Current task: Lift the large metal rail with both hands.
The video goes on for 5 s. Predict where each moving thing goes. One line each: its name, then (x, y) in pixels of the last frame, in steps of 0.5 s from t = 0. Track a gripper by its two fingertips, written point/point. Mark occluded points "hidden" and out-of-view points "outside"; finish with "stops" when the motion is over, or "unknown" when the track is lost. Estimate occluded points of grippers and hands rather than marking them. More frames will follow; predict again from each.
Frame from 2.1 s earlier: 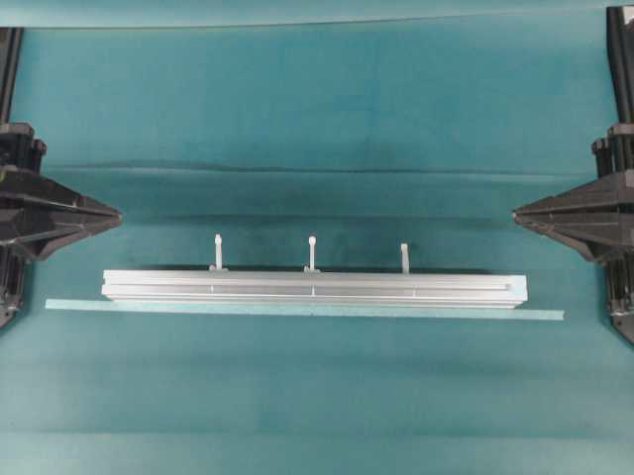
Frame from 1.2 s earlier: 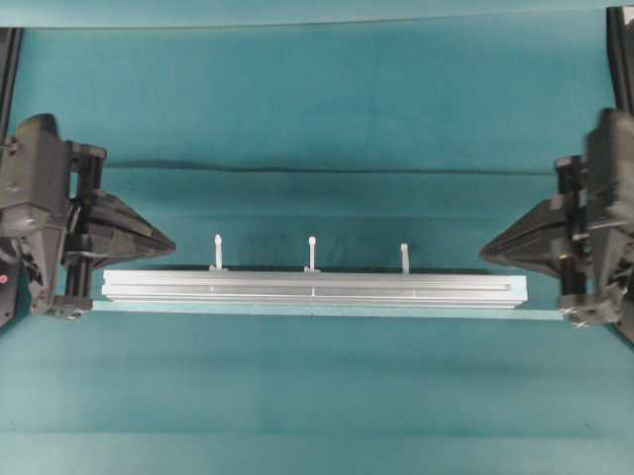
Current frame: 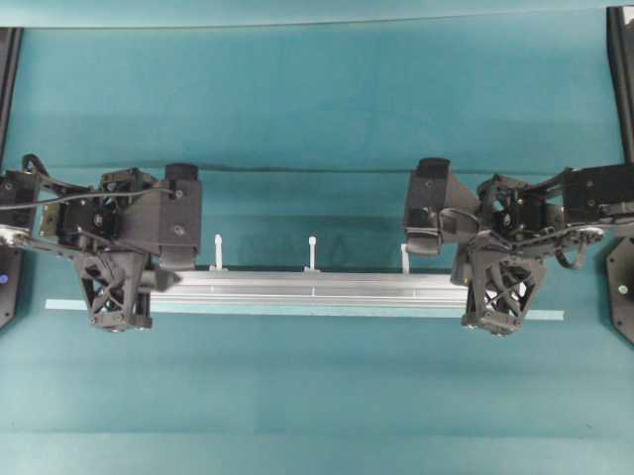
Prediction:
long aluminum rail: (314, 288) (314, 288) (314, 288) (314, 288) (314, 288) (314, 288) (315, 288) (318, 285) (318, 274) (319, 261) (320, 248)
left gripper: (181, 280)/(183, 222) (189, 296)/(191, 237) (197, 312)/(198, 253) (199, 312)/(201, 255) (202, 312)/(203, 256) (205, 303)/(207, 270) (206, 300)/(208, 273) (206, 296)/(208, 268) (197, 283)/(200, 253) (185, 271)/(189, 237) (173, 258)/(177, 222)
right gripper: (449, 278)/(455, 219) (442, 297)/(444, 238) (436, 316)/(434, 258) (432, 317)/(430, 259) (429, 317)/(427, 260) (425, 306)/(425, 273) (425, 303)/(426, 276) (431, 301)/(432, 272) (441, 291)/(442, 259) (457, 281)/(459, 246) (473, 270)/(475, 233)

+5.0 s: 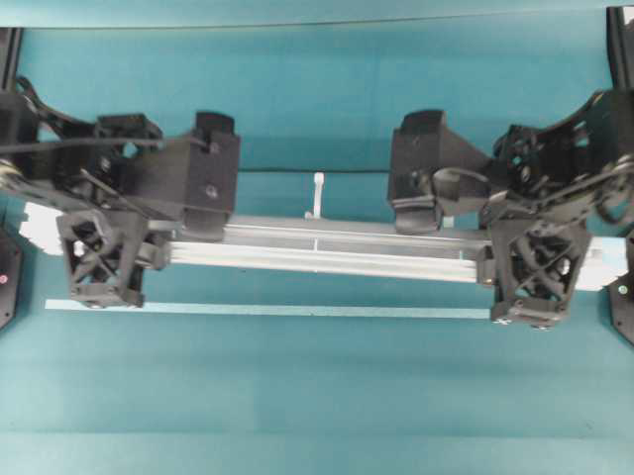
long aluminum rail: (320, 248) (318, 229) (330, 212) (330, 210) (328, 217) (321, 241) (316, 257) (315, 268) (314, 278) (313, 284) (313, 286)
left gripper: (173, 258)/(177, 222) (156, 243)/(161, 200) (152, 230)/(156, 179) (154, 227)/(157, 177) (165, 232)/(167, 186) (182, 252)/(184, 216) (191, 270)/(191, 237) (198, 281)/(198, 250) (204, 292)/(204, 262) (207, 298)/(205, 270) (208, 301)/(206, 272)
right gripper: (474, 270)/(475, 233) (492, 253)/(494, 208) (519, 239)/(522, 187) (520, 238)/(523, 186) (503, 243)/(506, 196) (468, 261)/(471, 224) (445, 275)/(448, 242) (436, 284)/(439, 253) (428, 293)/(430, 264) (424, 298)/(426, 270) (422, 301)/(424, 272)

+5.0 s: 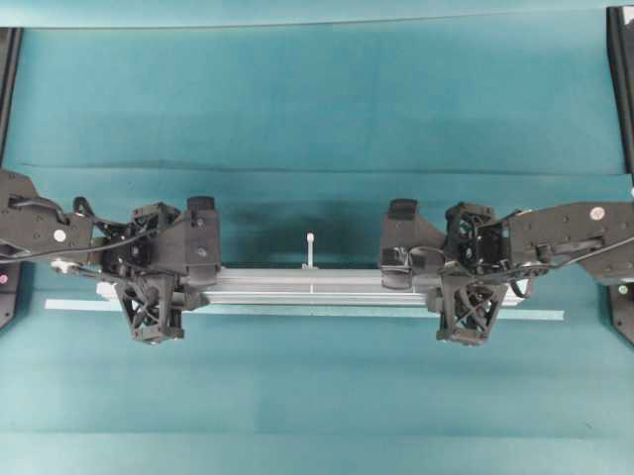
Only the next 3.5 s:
left gripper: (208, 301)/(206, 272) (210, 301)/(208, 273) (211, 302)/(209, 274) (211, 302)/(209, 274) (209, 304)/(207, 271) (195, 312)/(193, 254) (173, 297)/(174, 237) (151, 282)/(155, 220)
right gripper: (422, 301)/(424, 272) (421, 302)/(423, 274) (421, 303)/(423, 276) (421, 303)/(423, 276) (422, 305)/(425, 273) (429, 312)/(433, 255) (441, 286)/(446, 229) (452, 261)/(459, 203)

